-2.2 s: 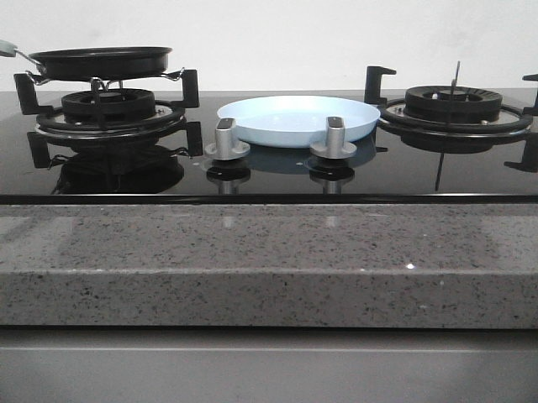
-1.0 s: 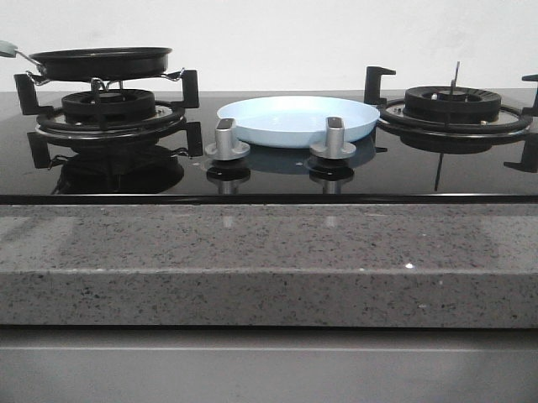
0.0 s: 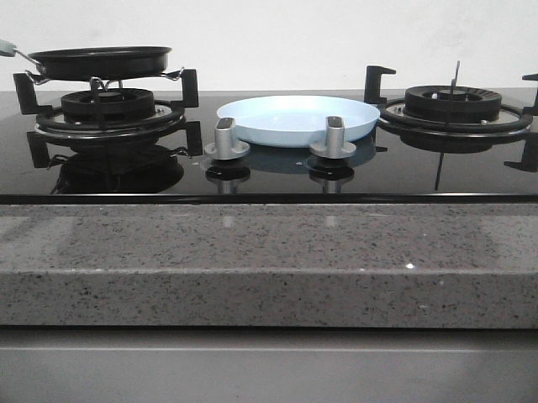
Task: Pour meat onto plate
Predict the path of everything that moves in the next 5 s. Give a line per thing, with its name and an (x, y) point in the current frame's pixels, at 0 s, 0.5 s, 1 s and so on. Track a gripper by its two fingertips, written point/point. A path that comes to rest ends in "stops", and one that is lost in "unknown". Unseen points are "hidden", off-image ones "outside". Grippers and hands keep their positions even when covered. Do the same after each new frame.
light blue plate: (298, 121) (298, 121) (298, 121) (298, 121) (298, 121) (298, 121) (298, 121) (298, 121) (298, 121) (292, 108) (285, 93)
robot's right gripper: outside outside outside outside outside outside (461, 21)/(517, 41) (367, 76)/(411, 92) (348, 97)/(390, 112) (351, 107)/(379, 117) (358, 96)/(360, 97)

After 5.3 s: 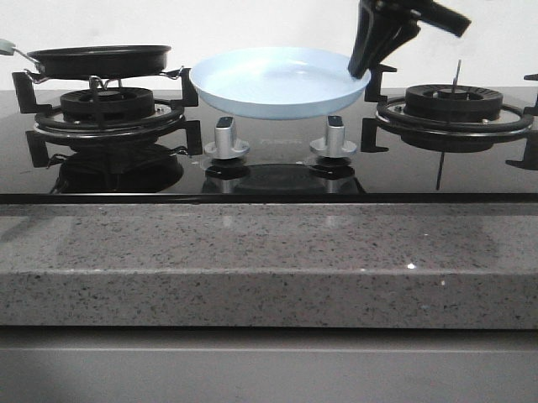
light blue plate: (280, 83) (274, 81) (268, 79) (265, 92) (263, 104) stops
black frying pan: (98, 63) (98, 63) (98, 63) (98, 63) (98, 63) (98, 63) (98, 63) (98, 63) (98, 63) (100, 61) (102, 50)
robot's right gripper: (359, 64)/(361, 65) (374, 31)/(376, 32) (371, 53)/(374, 54) (365, 62)/(367, 63) (362, 81)/(365, 82) stops

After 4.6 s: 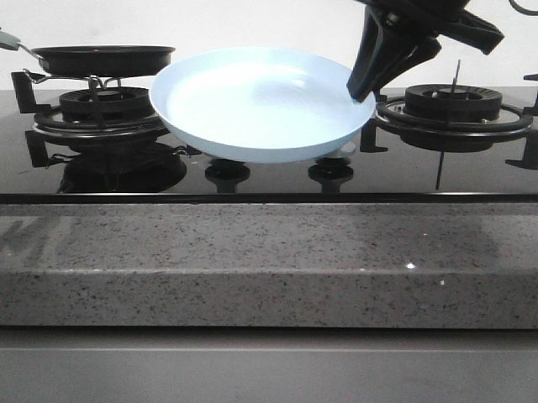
black frying pan: (101, 60) (99, 49) (91, 45) hidden (220, 1) (238, 5) (253, 7) (253, 7) (243, 8) (212, 1) (113, 4)
brown meat slices: hidden (93, 48) (81, 43) hidden hidden hidden (250, 20) (257, 59) (274, 118) stops

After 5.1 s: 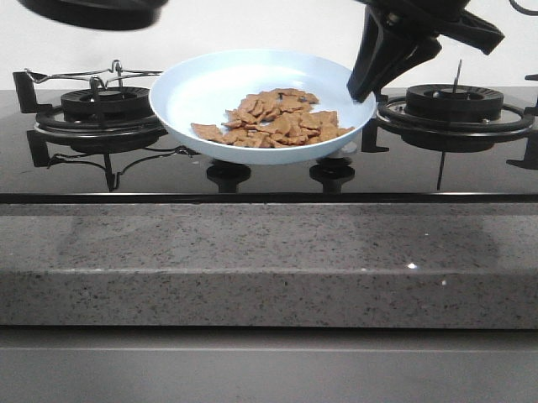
black frying pan: (91, 5) (99, 42) (95, 59) stops

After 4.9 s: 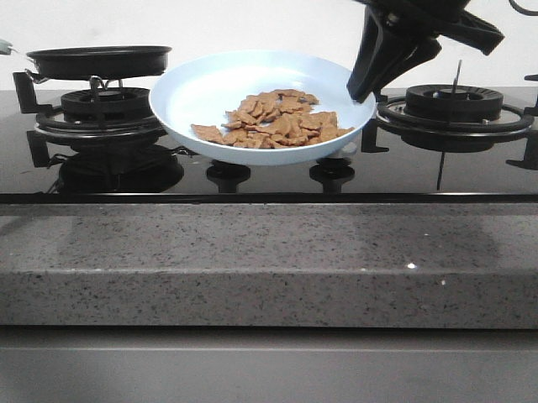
light blue plate: (262, 107) (262, 108) (282, 39) (272, 105) (267, 121) stops
brown meat slices: (274, 123) (274, 123) (289, 47) (280, 113) (276, 123) stops
robot's right gripper: (363, 82)/(365, 83) (363, 82)/(365, 83) (371, 27)/(373, 28) (346, 90)/(348, 91) (341, 89)/(355, 96) (369, 17)/(371, 18) outside outside outside outside outside

